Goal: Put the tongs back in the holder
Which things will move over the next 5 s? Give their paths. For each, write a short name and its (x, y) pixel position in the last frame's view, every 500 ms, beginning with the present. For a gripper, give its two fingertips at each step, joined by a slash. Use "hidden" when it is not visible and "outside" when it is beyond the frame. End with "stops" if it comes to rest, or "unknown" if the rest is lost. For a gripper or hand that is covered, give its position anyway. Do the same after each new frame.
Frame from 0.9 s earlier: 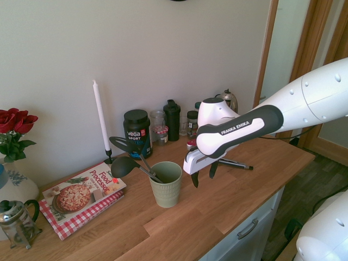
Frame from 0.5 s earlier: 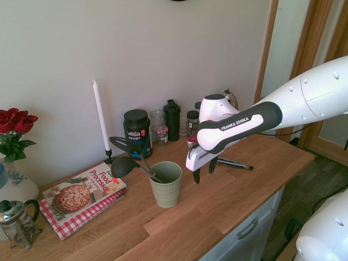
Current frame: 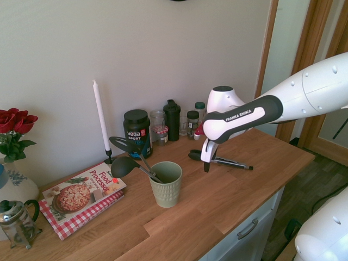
metal tongs with black tips: (218, 160) (218, 160) (218, 160) (218, 160) (218, 160) (218, 160) (219, 163) (220, 161) (217, 147) (203, 120) (169, 115)
robot gripper: (207, 172)/(213, 160) (206, 169)/(212, 158) (206, 167)/(212, 156) (205, 169)/(212, 158) (205, 170)/(212, 159) (206, 169)/(211, 161) (210, 168)/(212, 164) (213, 164)/(215, 161) (210, 149)/(212, 145) (195, 120)/(198, 117) (161, 111)/(165, 109)

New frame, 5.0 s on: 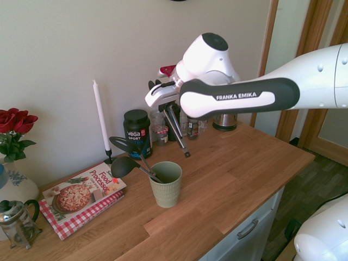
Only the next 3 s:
metal tongs with black tips: (169, 115) (151, 124) (152, 136) (156, 151) (156, 153) stops
black ladle: (133, 171) (133, 171) (133, 171) (140, 175) (148, 175) (156, 174) (164, 173)
black slotted spatula: (135, 153) (135, 153) (135, 153) (135, 154) (137, 153) (139, 151) (141, 150)
robot gripper: (161, 111)/(165, 109) (144, 119)/(149, 116) (146, 131)/(151, 129) (148, 144)/(154, 142) (146, 141)/(156, 137) (143, 137)/(157, 131) (140, 132)/(159, 126)

